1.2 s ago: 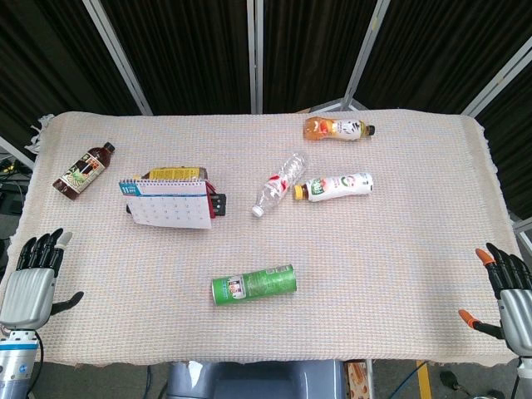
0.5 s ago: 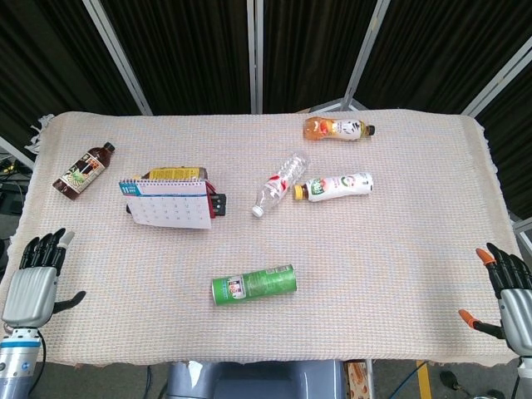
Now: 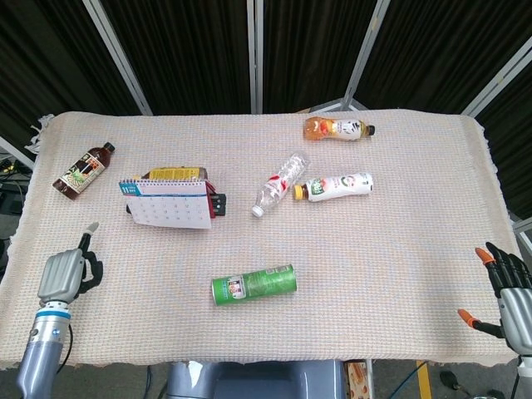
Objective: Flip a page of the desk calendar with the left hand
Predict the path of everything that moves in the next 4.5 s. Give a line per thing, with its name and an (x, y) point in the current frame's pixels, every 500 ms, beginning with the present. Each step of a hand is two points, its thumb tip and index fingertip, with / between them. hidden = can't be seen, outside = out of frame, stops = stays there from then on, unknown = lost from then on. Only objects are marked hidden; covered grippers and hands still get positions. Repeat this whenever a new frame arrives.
left hand: (86, 254)/(97, 224) (123, 250)/(133, 221) (127, 245)/(133, 218) (137, 237)/(141, 211) (146, 230)/(151, 205) (152, 221)/(159, 204) (148, 210)/(158, 202) (145, 202)/(151, 183) (143, 202)/(139, 158) (140, 208)/(133, 156)

